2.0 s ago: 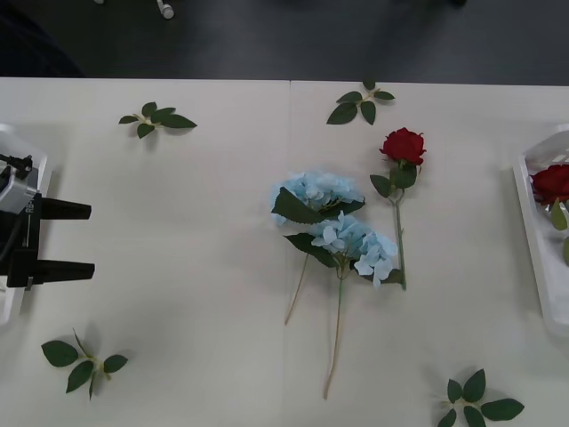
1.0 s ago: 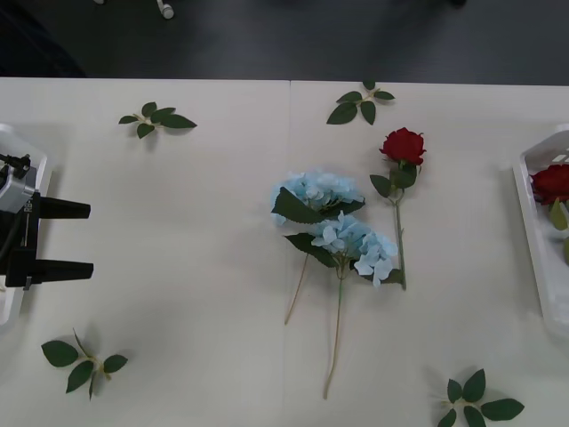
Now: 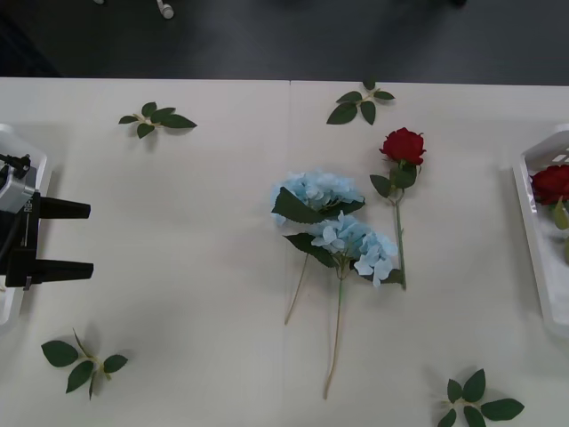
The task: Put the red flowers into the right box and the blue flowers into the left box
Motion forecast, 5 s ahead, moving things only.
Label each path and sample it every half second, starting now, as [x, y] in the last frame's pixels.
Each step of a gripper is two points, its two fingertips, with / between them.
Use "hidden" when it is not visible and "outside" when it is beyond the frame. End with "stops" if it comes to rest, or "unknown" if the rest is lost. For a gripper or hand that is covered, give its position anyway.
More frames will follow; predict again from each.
red rose: [399, 195] [399, 195] [399, 195] [399, 195] [399, 195] [399, 195] [400, 193] [402, 192] [415, 191] [450, 172] [477, 144]
right gripper: outside outside outside [411, 197]/[446, 199] [383, 205]/[417, 208] [383, 204]/[409, 207] [393, 201]/[403, 202] [397, 201]/[402, 202] [409, 200]/[414, 201] [446, 179]/[451, 180] [474, 151]/[479, 152]

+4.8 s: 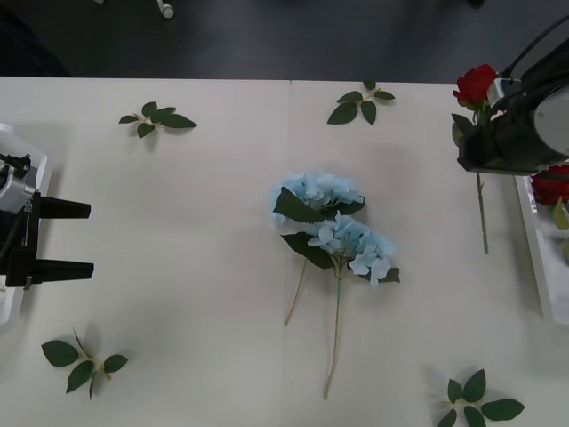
right gripper: [474, 151]/[479, 152] outside outside outside outside outside outside outside [452, 239]/[470, 230] [399, 301]/[420, 291] [343, 321]/[370, 312]

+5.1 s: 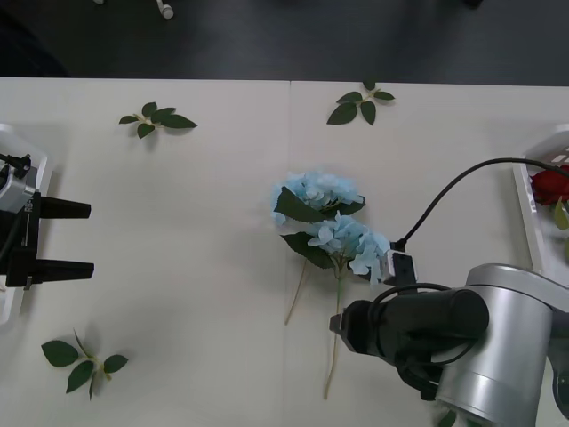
blue hydrangea: [340, 282] [340, 282] [340, 282] [340, 282] [340, 282] [358, 284] [387, 232] [416, 180] [435, 120] [428, 54] [391, 29]
left gripper: [90, 211]/[92, 270] [90, 211]/[92, 270] [90, 211]/[92, 270] [90, 211]/[92, 270] [90, 211]/[92, 270] [90, 211]/[92, 270] [90, 211]/[92, 270] [90, 211]/[92, 270] [92, 207]/[95, 268] [91, 200]/[91, 262] [90, 189]/[81, 252]
right gripper: [332, 325]/[360, 316] [328, 314]/[357, 310] [325, 304]/[355, 303] [328, 300]/[350, 301] [334, 301]/[342, 302] [349, 301]/[355, 302] [379, 253]/[384, 253] [408, 206]/[414, 204] [425, 152]/[430, 150] [413, 97]/[417, 94] [373, 78]/[377, 74]

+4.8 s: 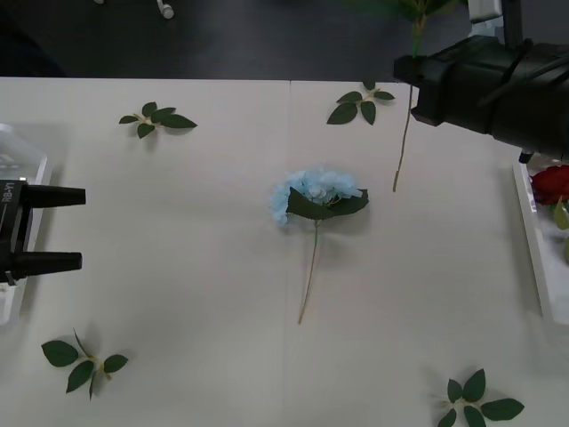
blue hydrangea: [416, 22] [354, 39] [243, 85] [154, 102] [127, 107] [127, 110] [102, 112] [72, 114] [47, 116] hidden hidden
left gripper: [85, 197]/[82, 261] [98, 178]/[79, 240] [142, 182]/[116, 246] [185, 191]/[160, 252] [211, 185]/[190, 236] [206, 203]/[201, 216] [178, 207]/[177, 213] [145, 208]/[145, 214] [118, 209]/[119, 214] outside outside
right gripper: [397, 70]/[401, 67] [337, 89]/[341, 84] [246, 141]/[250, 136] [175, 158]/[179, 154] [150, 166]/[154, 161] [150, 166]/[154, 160] [142, 176]/[163, 155] [133, 189]/[173, 148] [144, 199]/[201, 145] [234, 204]/[294, 159] [282, 222]/[330, 192]

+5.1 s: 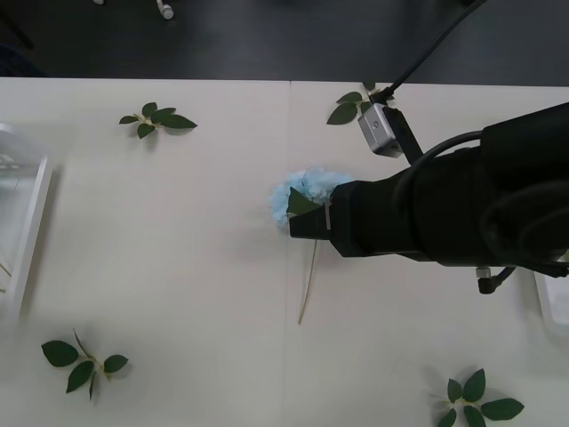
blue hydrangea: [317, 225] [317, 225] [317, 225] [317, 225] [317, 226] [322, 220] [336, 172] [342, 89] [316, 70] [224, 124] [125, 161]
left gripper: outside outside outside outside outside outside outside outside [25, 213]/[21, 285] [72, 202]/[66, 272] [114, 200]/[110, 264]
right gripper: [290, 226]/[334, 199] [277, 227]/[321, 224] [288, 227]/[325, 234] [299, 235]/[332, 242] [308, 242]/[325, 246] [318, 237]/[324, 239] [336, 196]/[341, 197] [355, 129]/[360, 127] [334, 122]/[337, 116] [252, 177]/[254, 171] [163, 212]/[165, 206]

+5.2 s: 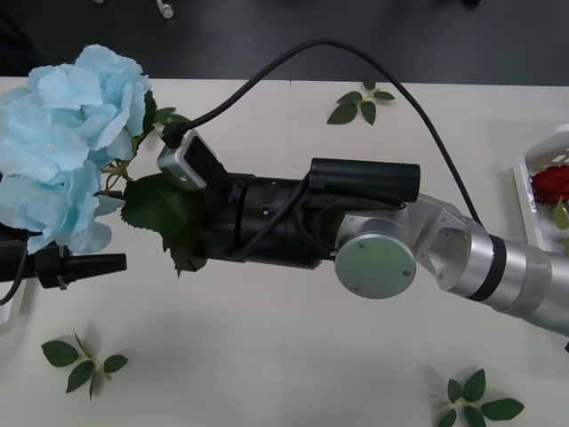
blue hydrangea: [92, 165] [87, 163] [81, 162] [77, 152] [75, 142] hidden hidden hidden hidden hidden hidden
left gripper: [130, 201]/[126, 262] [146, 203]/[143, 253] [162, 206]/[160, 245] [166, 213]/[165, 235] [153, 221]/[154, 227] [85, 220]/[87, 226] [44, 220]/[46, 226] outside outside outside outside
right gripper: [132, 214]/[134, 208] [124, 213]/[126, 207] [115, 212]/[117, 206] [113, 219]/[123, 196] [112, 228]/[132, 185] [106, 237]/[141, 179] [149, 227]/[186, 159] [261, 193]/[280, 123] [338, 191]/[341, 119] [342, 228]/[345, 150] [346, 265]/[349, 181]

